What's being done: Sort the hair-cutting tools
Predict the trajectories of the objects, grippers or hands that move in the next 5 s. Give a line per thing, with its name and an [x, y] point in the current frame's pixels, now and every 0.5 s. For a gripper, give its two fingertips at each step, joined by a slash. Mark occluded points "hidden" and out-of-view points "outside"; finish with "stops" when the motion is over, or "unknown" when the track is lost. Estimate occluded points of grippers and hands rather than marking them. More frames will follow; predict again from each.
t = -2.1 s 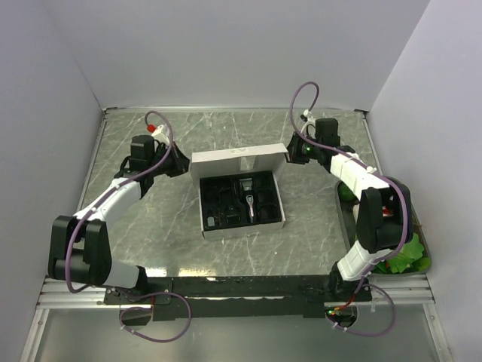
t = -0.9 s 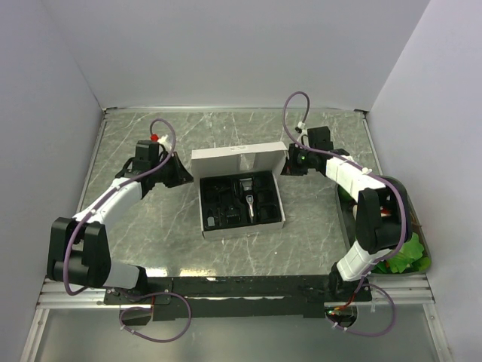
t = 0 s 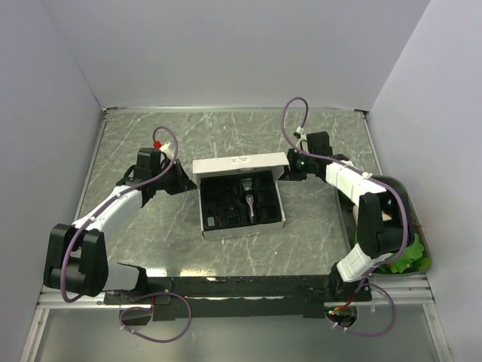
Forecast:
white hair clipper box: [240, 195] [242, 203] [242, 204] [242, 205] [241, 209] [241, 209] [241, 209] [241, 209] [241, 209] [239, 206] [237, 197]
robot's left gripper: [196, 186]/[196, 186] [196, 195]/[196, 195] [185, 172]/[185, 172] [202, 184]/[202, 184] [207, 213]/[207, 213] [208, 212]/[208, 212] [195, 205]/[195, 205] [189, 219]/[189, 219] [196, 204]/[196, 204] [199, 190]/[199, 190] [201, 179]/[201, 179]
robot's right gripper: [277, 177]/[277, 177] [281, 190]/[281, 190] [293, 173]/[293, 173] [276, 182]/[276, 182] [275, 208]/[275, 208] [276, 207]/[276, 207] [293, 203]/[293, 203] [297, 213]/[297, 213] [282, 206]/[282, 206] [277, 201]/[277, 201] [276, 190]/[276, 190]

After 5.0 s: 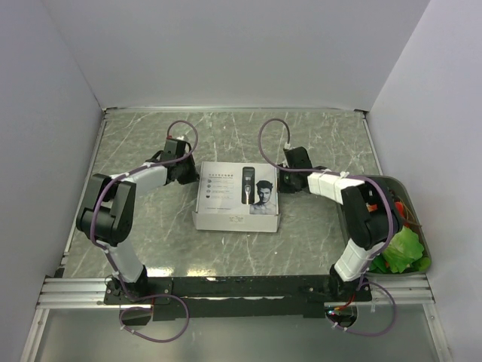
robot's left gripper: [201, 179]/[201, 179] [198, 179]/[198, 179] [172, 178]/[188, 172] [164, 200]/[186, 191] [168, 204]/[189, 195] [173, 209]/[195, 201] [173, 212]/[195, 205] [173, 216]/[196, 209] [174, 222]/[197, 215] stops
robot's right gripper: [276, 190]/[276, 190] [277, 188]/[277, 188] [284, 180]/[292, 181] [286, 209]/[299, 211] [284, 209]/[297, 212] [278, 209]/[292, 212] [278, 210]/[291, 212] [278, 212]/[291, 214] stops

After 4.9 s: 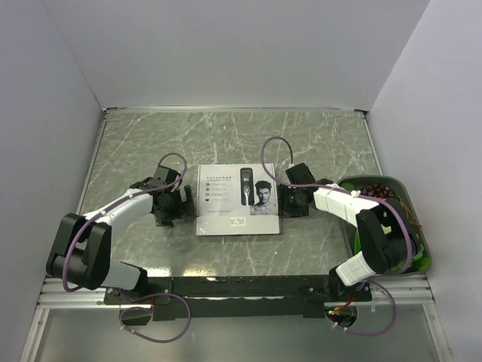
robot's left gripper: [173, 224]/[196, 217] [173, 223]/[197, 217] [175, 230]/[198, 225] [173, 232]/[196, 227] [165, 215]/[190, 211] [164, 215]/[190, 211] [166, 212]/[190, 209] [168, 216]/[192, 213] [170, 217]/[193, 215] [168, 216]/[191, 215] [173, 220]/[193, 220]
robot's right gripper: [278, 215]/[292, 216] [279, 217]/[294, 217] [279, 224]/[294, 224] [276, 224]/[299, 224] [276, 225]/[299, 224] [276, 225]/[299, 224] [276, 224]/[299, 224] [276, 228]/[299, 229] stops

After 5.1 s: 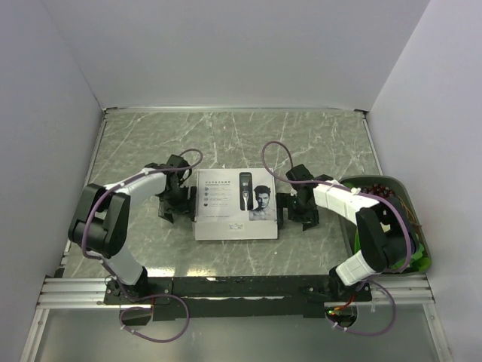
robot's left gripper: [174, 222]/[194, 221] [179, 231]/[198, 228] [189, 239]/[199, 237] [183, 228]/[195, 226] [182, 195]/[190, 193] [174, 176]/[174, 176] [173, 209]/[184, 204] [172, 216]/[189, 208] [175, 220]/[192, 212] [176, 223]/[191, 216] [179, 225]/[192, 219]
robot's right gripper: [278, 227]/[301, 228] [280, 228]/[304, 229] [281, 228]/[304, 228] [278, 226]/[301, 226] [282, 196]/[306, 197] [302, 186]/[302, 186] [283, 193]/[301, 197] [279, 201]/[298, 206] [278, 201]/[297, 205] [275, 202]/[294, 205] [274, 206]/[292, 207]

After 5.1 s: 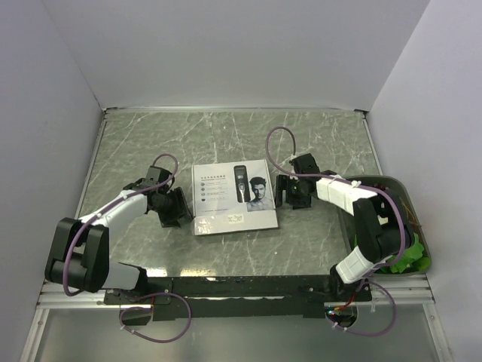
robot's left gripper: [180, 225]/[192, 219] [182, 227]/[194, 221] [182, 228]/[195, 222] [182, 229]/[195, 223] [179, 225]/[193, 219] [179, 216]/[193, 211] [178, 214]/[193, 209] [177, 211]/[192, 206] [179, 165]/[191, 161] [219, 143]/[220, 143] [245, 149]/[245, 149]
robot's right gripper: [274, 206]/[292, 208] [274, 210]/[292, 211] [274, 213]/[293, 215] [273, 215]/[293, 217] [274, 215]/[295, 217] [277, 214]/[298, 216] [279, 214]/[301, 215] [278, 201]/[302, 200] [259, 214]/[280, 209] [242, 220]/[242, 220] [229, 230]/[229, 230]

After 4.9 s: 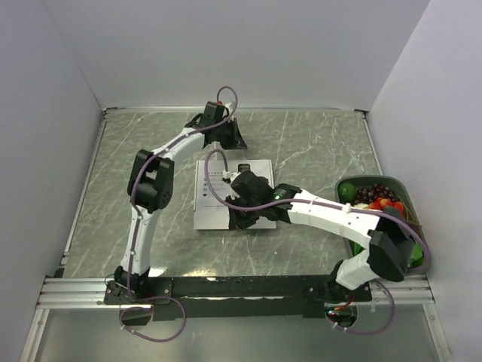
white hair clipper box: [235, 195] [235, 195] [235, 196] [236, 199] [236, 202] [236, 203] [237, 204] [241, 208] [237, 214] stops
robot's left gripper: [245, 147]/[245, 147] [241, 160]/[241, 160] [242, 161]/[242, 161] [243, 165]/[243, 165] [238, 168]/[238, 168] [238, 171]/[238, 171] [238, 172]/[238, 172] [245, 174]/[245, 174] [220, 180]/[220, 180] [201, 202]/[201, 202] [205, 199]/[205, 199]
robot's right gripper: [230, 228]/[230, 228] [229, 234]/[229, 234] [229, 232]/[229, 232] [232, 233]/[232, 233] [234, 235]/[234, 235] [234, 234]/[234, 234] [234, 233]/[234, 233] [240, 236]/[240, 236] [240, 234]/[240, 234] [264, 240]/[264, 240] [276, 246]/[276, 246]

